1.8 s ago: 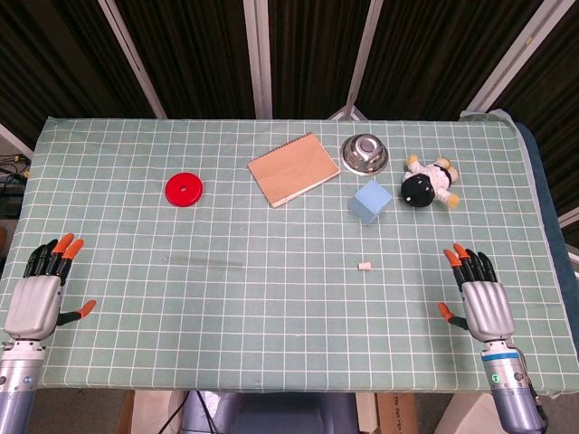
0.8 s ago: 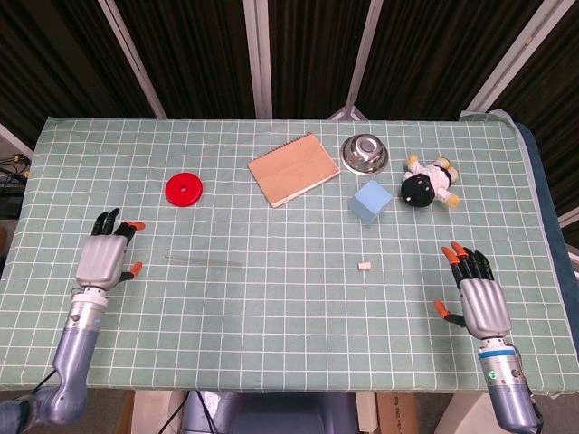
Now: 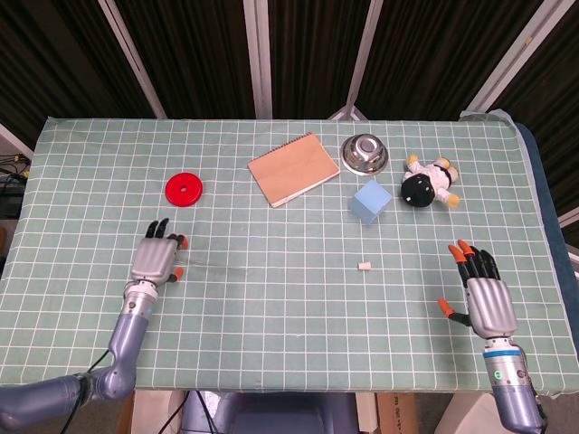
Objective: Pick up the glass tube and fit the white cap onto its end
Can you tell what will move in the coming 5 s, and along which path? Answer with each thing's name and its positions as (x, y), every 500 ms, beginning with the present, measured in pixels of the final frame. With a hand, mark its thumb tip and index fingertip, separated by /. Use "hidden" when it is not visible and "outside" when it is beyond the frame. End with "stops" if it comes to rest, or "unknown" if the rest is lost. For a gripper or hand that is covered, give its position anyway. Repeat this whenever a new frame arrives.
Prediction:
clear glass tube: (205, 262) (205, 262) (205, 262) (206, 261) (207, 250) (208, 229) (208, 221) stops
left robot hand: (181, 269)/(186, 246) (193, 270)/(198, 253) (199, 269)/(203, 258) (198, 266)/(201, 256) (198, 255)/(200, 244) (198, 236)/(200, 225) (197, 229)/(200, 218) stops
right robot hand: (440, 299)/(450, 245) (440, 299)/(450, 245) (440, 300)/(450, 246) (439, 301)/(448, 247) (432, 297)/(439, 244) (412, 286)/(413, 241) (380, 282)/(377, 257) (368, 277)/(365, 257) (366, 272)/(364, 256) (366, 270)/(365, 256) (367, 265)/(367, 253)

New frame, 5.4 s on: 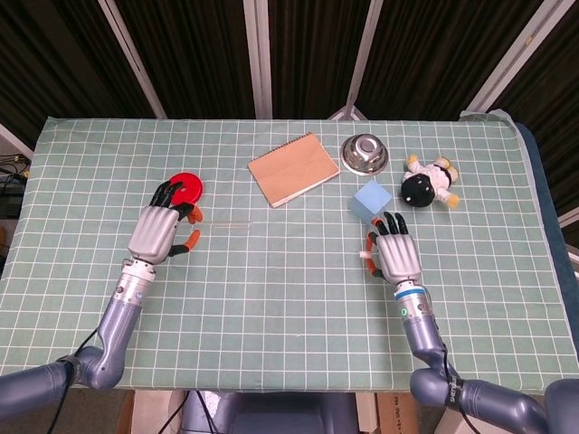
clear glass tube: (207, 223) (236, 231) (261, 234) (267, 235) (268, 236) (268, 236) (269, 237) (270, 237) (270, 237) (265, 241) (258, 248)
small white cap: (365, 255) (349, 227) (326, 218) (322, 218) (319, 220) (316, 222) (313, 225) (310, 227) (309, 228) (307, 235) (301, 247)
left robot hand: (198, 231)/(200, 221) (227, 237)/(228, 227) (251, 240)/(252, 229) (257, 242)/(258, 231) (259, 244)/(258, 233) (260, 244)/(259, 234) (261, 245)/(261, 234) (263, 245)/(262, 235) (263, 245)/(262, 235) (258, 247)/(258, 237) (250, 252)/(252, 242)
right robot hand: (368, 259)/(368, 250) (352, 231)/(351, 220) (331, 222)/(326, 209) (327, 223)/(321, 208) (324, 224)/(319, 210) (321, 226)/(315, 212) (318, 229)/(312, 214) (316, 231)/(309, 216) (316, 231)/(305, 207) (328, 232)/(314, 197) (347, 231)/(331, 188)

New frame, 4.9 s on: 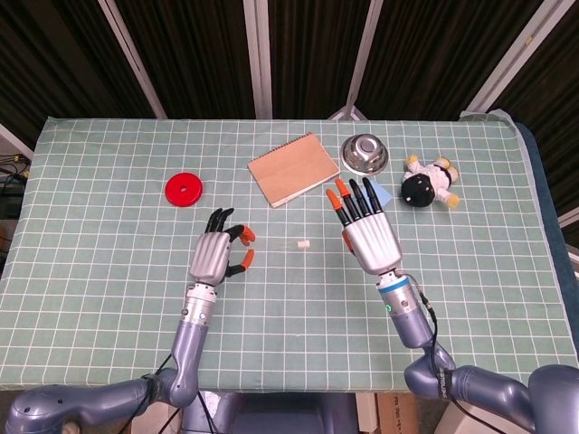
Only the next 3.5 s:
clear glass tube: (260, 246) (250, 256) (248, 262) (245, 263) (240, 264) (234, 266) (230, 259) (228, 260)
small white cap: (303, 244) (293, 257) (291, 262) (288, 264) (283, 266) (276, 267) (271, 261) (271, 262)
left robot hand: (252, 250)/(253, 240) (244, 260)/(246, 250) (244, 265)/(246, 255) (240, 267)/(242, 257) (234, 268)/(236, 259) (227, 269)/(230, 259) (220, 268)/(225, 245) (212, 264)/(213, 220)
right robot hand: (344, 232)/(327, 190) (357, 226)/(344, 183) (362, 224)/(349, 180) (362, 225)/(350, 182) (361, 226)/(350, 182) (359, 228)/(349, 183) (358, 229)/(349, 184) (373, 235)/(366, 189)

